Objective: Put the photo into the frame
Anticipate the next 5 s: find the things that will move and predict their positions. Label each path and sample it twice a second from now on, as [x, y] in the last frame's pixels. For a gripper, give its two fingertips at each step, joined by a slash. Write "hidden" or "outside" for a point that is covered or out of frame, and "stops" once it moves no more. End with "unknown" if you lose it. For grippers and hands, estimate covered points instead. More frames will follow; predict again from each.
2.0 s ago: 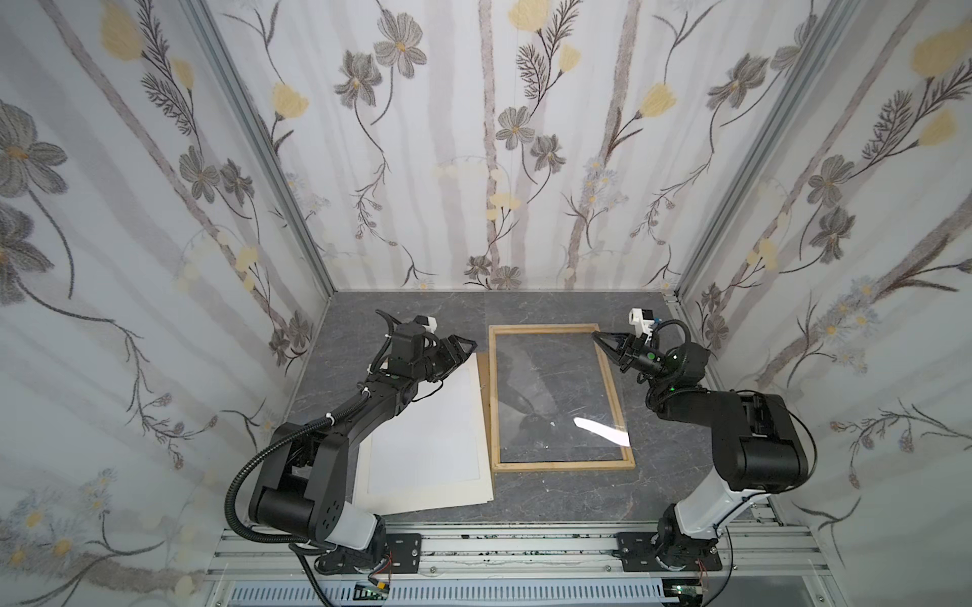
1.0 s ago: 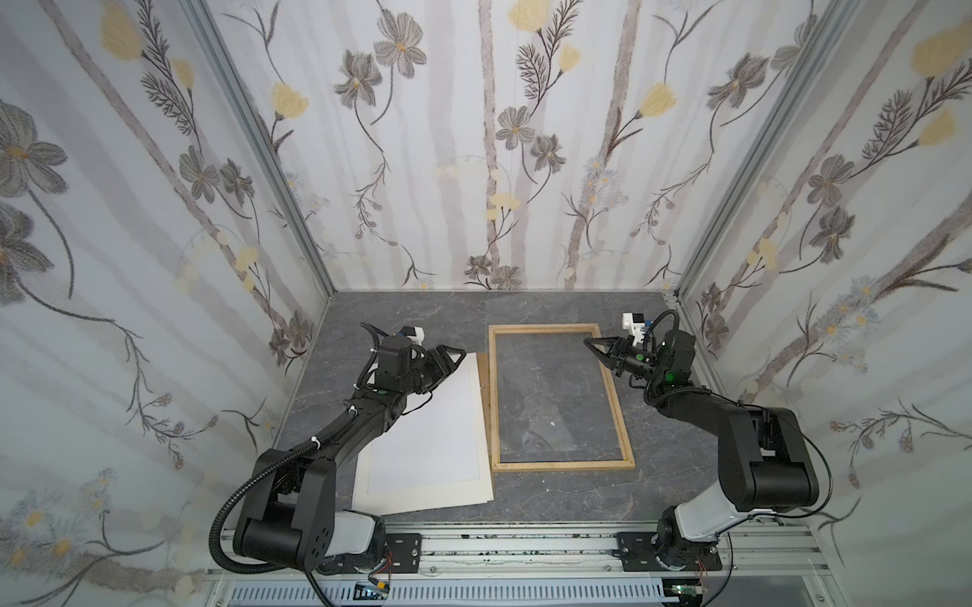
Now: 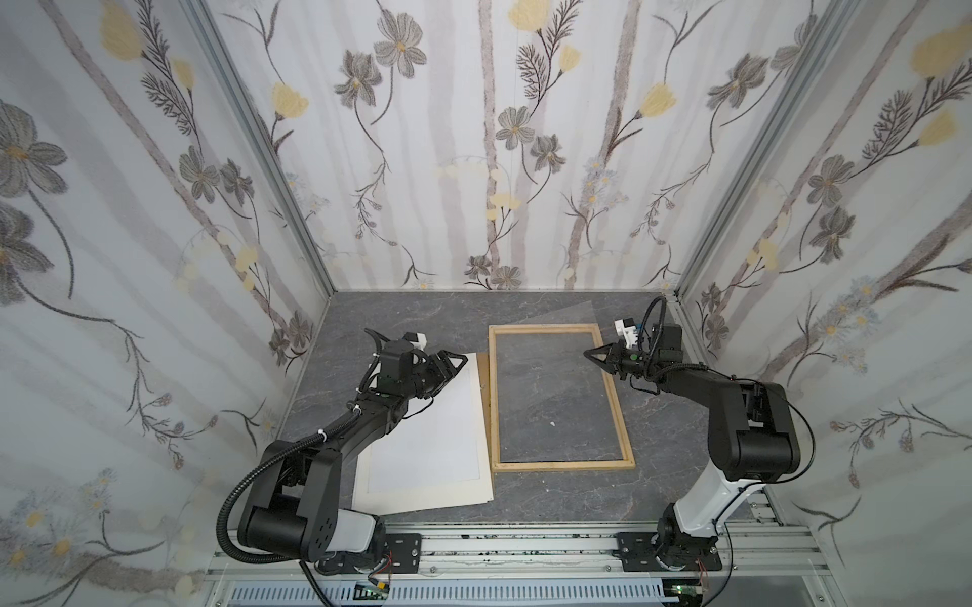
robot's left gripper: [452, 371]/[465, 358] [453, 371]/[466, 358] [453, 372]/[466, 358] [469, 379]/[479, 368] [484, 380]/[491, 374] stops

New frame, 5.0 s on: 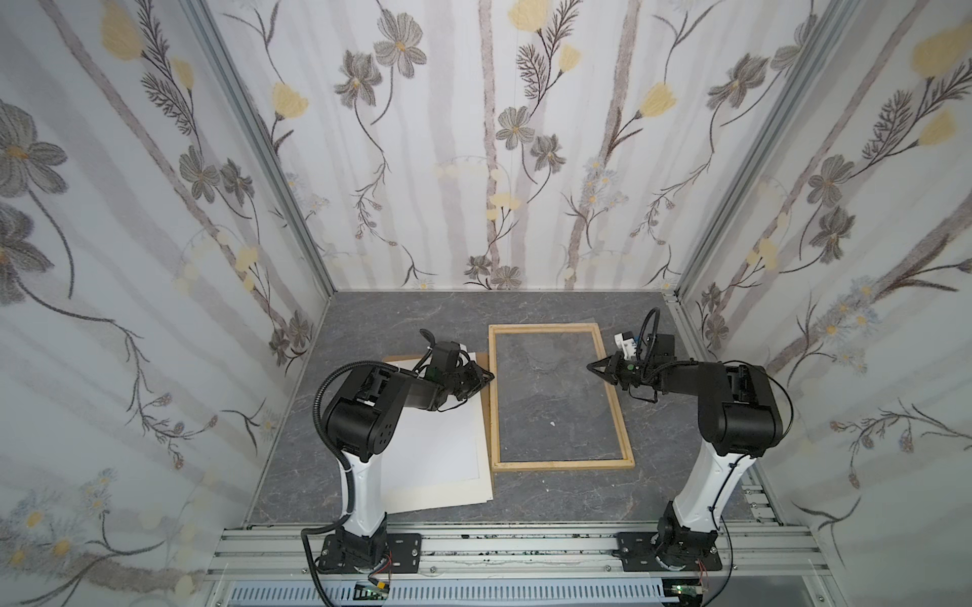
cream mat border: [424, 428] [424, 428] [422, 427] [420, 426] [417, 425] [415, 425] [412, 425] [411, 425] [409, 424] [406, 421] [404, 419]
white photo sheet: [424, 429] [424, 429] [422, 427] [420, 426] [417, 425] [415, 425] [412, 425] [411, 425] [409, 424] [406, 421] [404, 419]
robot's right gripper: [588, 367]/[588, 367] [588, 367]/[589, 367] [586, 371]/[587, 371] [585, 370]/[586, 371] [585, 372]/[586, 373] [584, 371]/[584, 371] [583, 368]/[583, 368] [581, 365]/[582, 365] [576, 360]/[577, 361] [575, 368]/[576, 369] [565, 361]/[566, 362]

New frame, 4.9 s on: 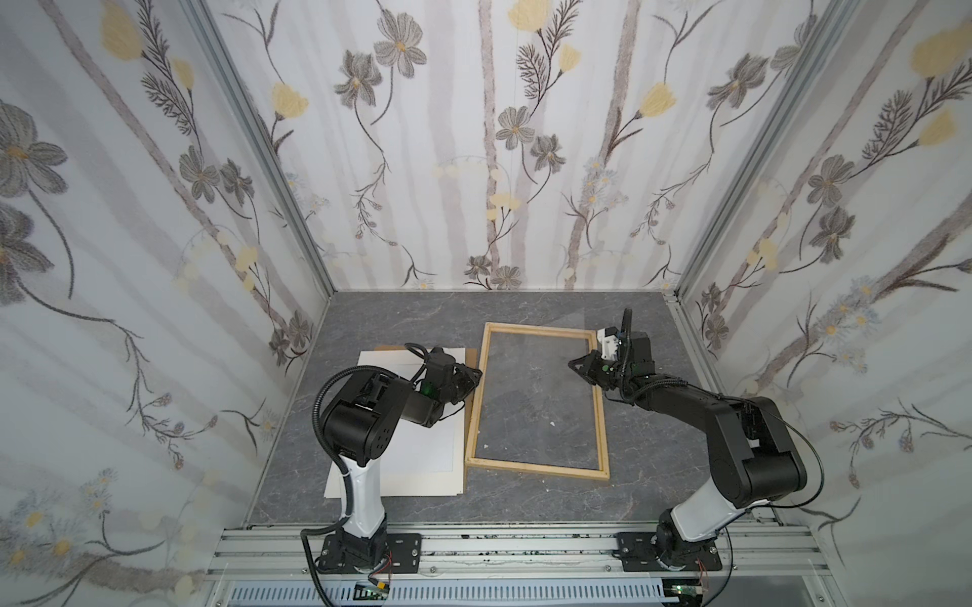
clear glazing sheet: [536, 390] [535, 393] [532, 393] [532, 400] [533, 401] [544, 403] stops
robot's right gripper: [567, 364]/[568, 365] [564, 369]/[565, 369] [556, 366]/[557, 367] [559, 387]/[560, 387] [561, 385]/[562, 385] [555, 380]/[584, 384] [565, 377]/[599, 377] [575, 369]/[611, 366] [548, 358]/[579, 356] [511, 334]/[535, 332] [507, 359]/[529, 354]

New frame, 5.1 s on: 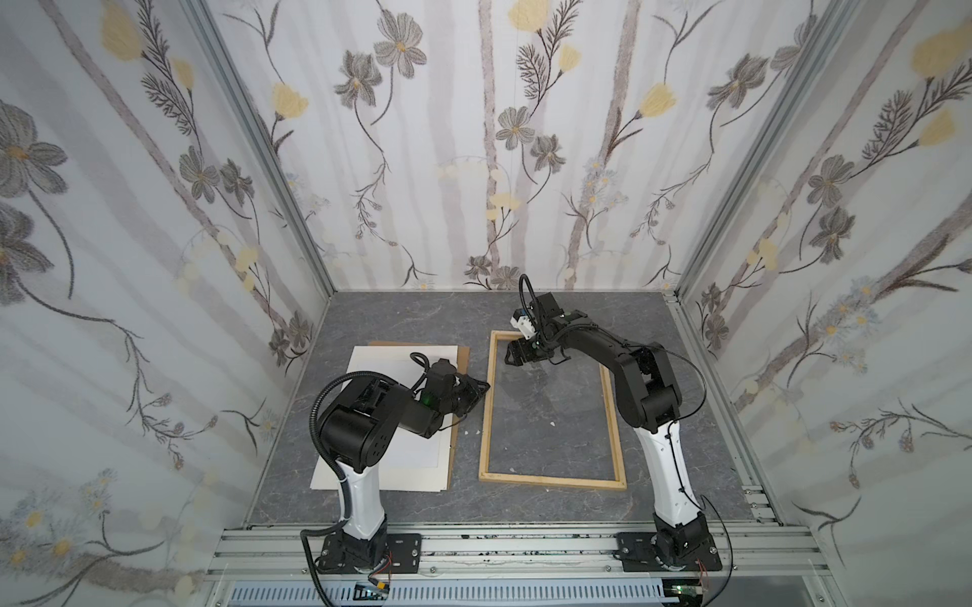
robot's left gripper: [485, 389]/[488, 385] [484, 389]/[488, 385] [483, 391]/[486, 386] [483, 392]/[487, 387] [484, 392]/[487, 387] [483, 391]/[487, 387] [484, 390]/[488, 386] [481, 391]/[490, 381] [483, 405]/[496, 394] [491, 408]/[504, 397] [438, 367]/[458, 350]
robot's right gripper: [507, 362]/[527, 357] [503, 365]/[523, 360] [520, 327]/[545, 324] [517, 335]/[541, 332] [514, 340]/[536, 336] [511, 347]/[534, 343] [493, 340]/[516, 335] [543, 335]/[576, 334] [595, 399]/[625, 410] [596, 397]/[622, 407] [596, 358]/[628, 367]

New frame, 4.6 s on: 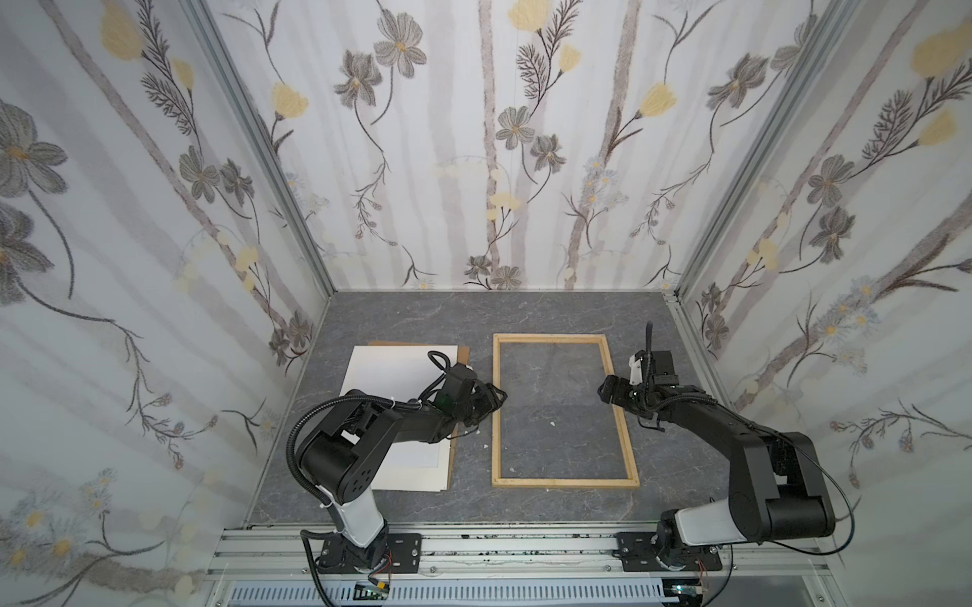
cream mat border: [392, 414] [392, 414] [392, 414] [391, 413] [389, 411] [389, 411] [397, 411] [410, 410] [418, 412] stops
white photo sheet: [392, 414] [392, 414] [392, 414] [391, 413] [389, 411] [389, 411] [397, 411] [410, 410] [418, 412] stops
brown backing board: [401, 410] [401, 410] [401, 410] [398, 408] [395, 407] [395, 407] [402, 406] [415, 404] [422, 406] stops
robot's left gripper: [491, 406]/[505, 394] [408, 362]/[429, 342] [331, 391]/[349, 365] [341, 410]/[357, 385] [362, 426]/[377, 401] [337, 396]/[354, 370] [336, 411]/[353, 387] [356, 416]/[372, 392] [367, 419]/[382, 393] [360, 428]/[377, 402] [353, 436]/[369, 408]
robot's right gripper: [600, 390]/[628, 402] [567, 364]/[596, 370] [437, 427]/[463, 422] [427, 425]/[455, 425] [443, 386]/[469, 392] [441, 409]/[470, 410] [435, 408]/[461, 411] [449, 379]/[473, 386] [456, 382]/[482, 386] [467, 402]/[496, 403] [462, 435]/[491, 432]

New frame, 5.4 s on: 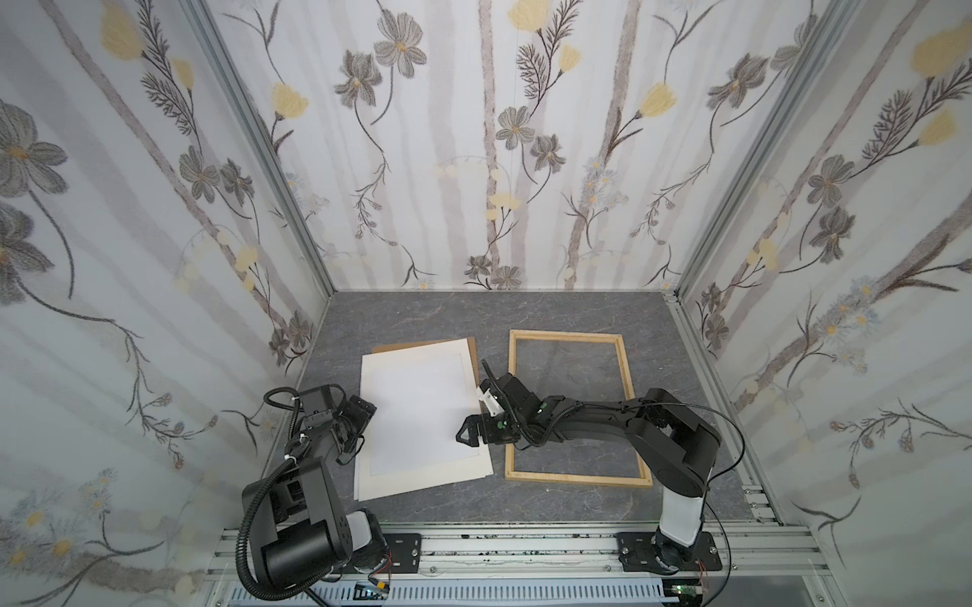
cream mat border: [418, 413] [420, 414] [422, 416] [419, 411] [424, 392] [505, 360] [533, 367] [560, 375] [560, 366] [574, 379] [576, 381]
robot's left gripper: [359, 434]/[373, 408] [362, 434]/[376, 407] [364, 438]/[378, 411] [354, 423]/[369, 396] [332, 391]/[353, 359] [332, 373]/[356, 343] [370, 390]/[393, 362] [375, 391]/[399, 364] stops
robot's right gripper: [458, 439]/[485, 437] [452, 428]/[480, 428] [464, 433]/[481, 435] [468, 429]/[469, 429] [460, 397]/[461, 397] [562, 380]/[563, 380] [598, 395]/[599, 395] [609, 393]/[611, 393] [595, 370]/[596, 370] [618, 396]/[619, 396] [627, 402]/[629, 402]

